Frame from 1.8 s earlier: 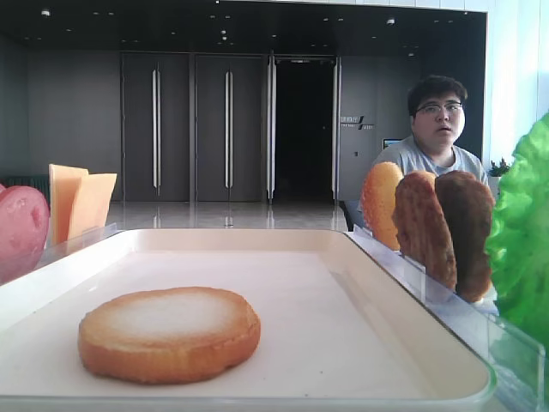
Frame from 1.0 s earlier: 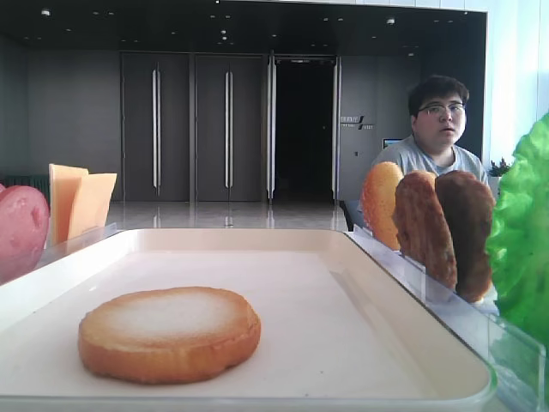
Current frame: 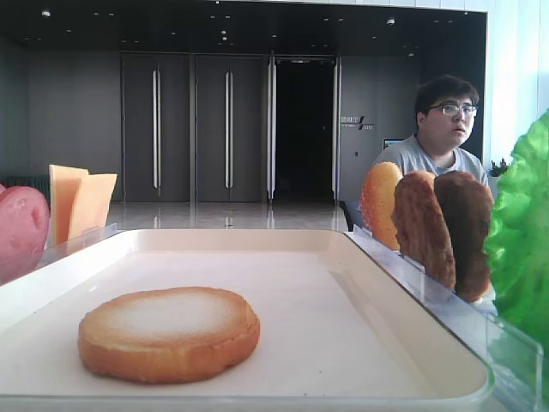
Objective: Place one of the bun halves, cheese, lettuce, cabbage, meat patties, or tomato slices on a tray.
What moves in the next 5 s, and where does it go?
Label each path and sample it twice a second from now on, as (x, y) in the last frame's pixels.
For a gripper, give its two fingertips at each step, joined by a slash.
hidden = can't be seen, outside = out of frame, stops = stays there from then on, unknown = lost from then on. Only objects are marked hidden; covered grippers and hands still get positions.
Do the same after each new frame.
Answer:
green lettuce leaf: (542, 236) (542, 236) (542, 236) (542, 236) (541, 237) (540, 238) (536, 159) (506, 87) (291, 82) (45, 99) (69, 186)
robot's right gripper: outside outside outside outside outside outside outside outside outside outside (94, 92)/(98, 95)

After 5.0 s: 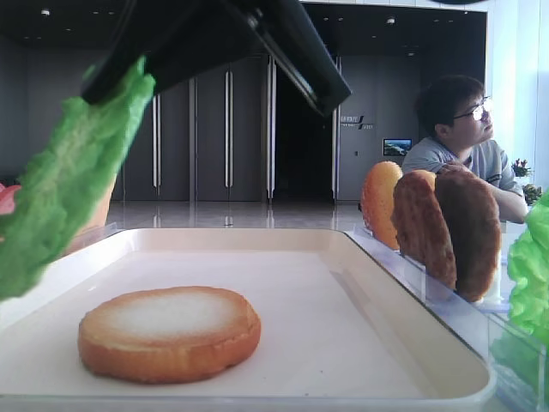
green lettuce leaf: (67, 185) (99, 207) (119, 218) (112, 214) (89, 223) (100, 252) (152, 274) (162, 286) (171, 309) (172, 314) (172, 314)
robot's right gripper: (84, 83)/(89, 86) (123, 129)/(127, 132) (143, 139)/(146, 141) (140, 139)/(143, 141) (119, 126)/(122, 129) (152, 166)/(155, 169) (197, 199)/(199, 201) (175, 185)/(232, 225) (218, 89)/(275, 126) (539, 79)/outside outside

